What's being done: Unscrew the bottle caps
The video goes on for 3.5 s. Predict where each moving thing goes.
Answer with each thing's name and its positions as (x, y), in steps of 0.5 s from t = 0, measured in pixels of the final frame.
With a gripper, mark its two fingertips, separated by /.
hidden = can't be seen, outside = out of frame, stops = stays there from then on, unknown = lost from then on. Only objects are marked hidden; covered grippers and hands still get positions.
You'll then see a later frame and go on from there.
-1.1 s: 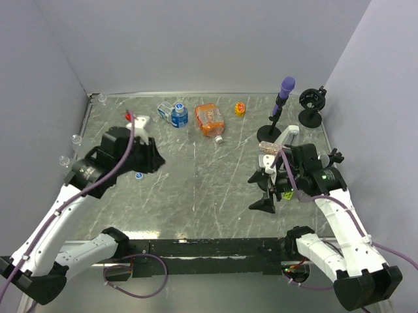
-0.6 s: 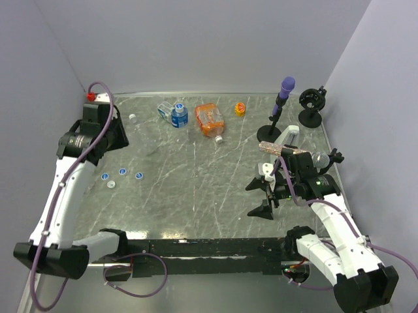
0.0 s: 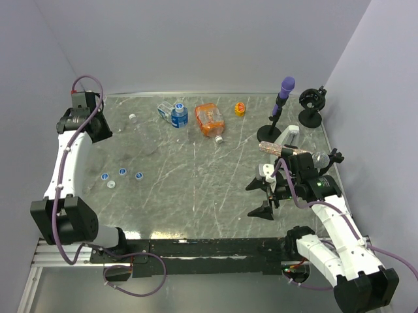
robot's left gripper: (101, 138)/(107, 136) (102, 138)/(109, 135) (98, 137)/(112, 133) (95, 136)/(114, 130) (99, 121)/(124, 113) (145, 137)/(170, 138) (123, 139)/(144, 141) (134, 140)/(156, 141)
robot's right gripper: (247, 214)/(246, 189) (247, 214)/(246, 189) (247, 214)/(246, 189) (247, 214)/(246, 189) (250, 207)/(249, 181) (263, 151)/(277, 130) (270, 141)/(289, 125) (280, 136)/(305, 126)

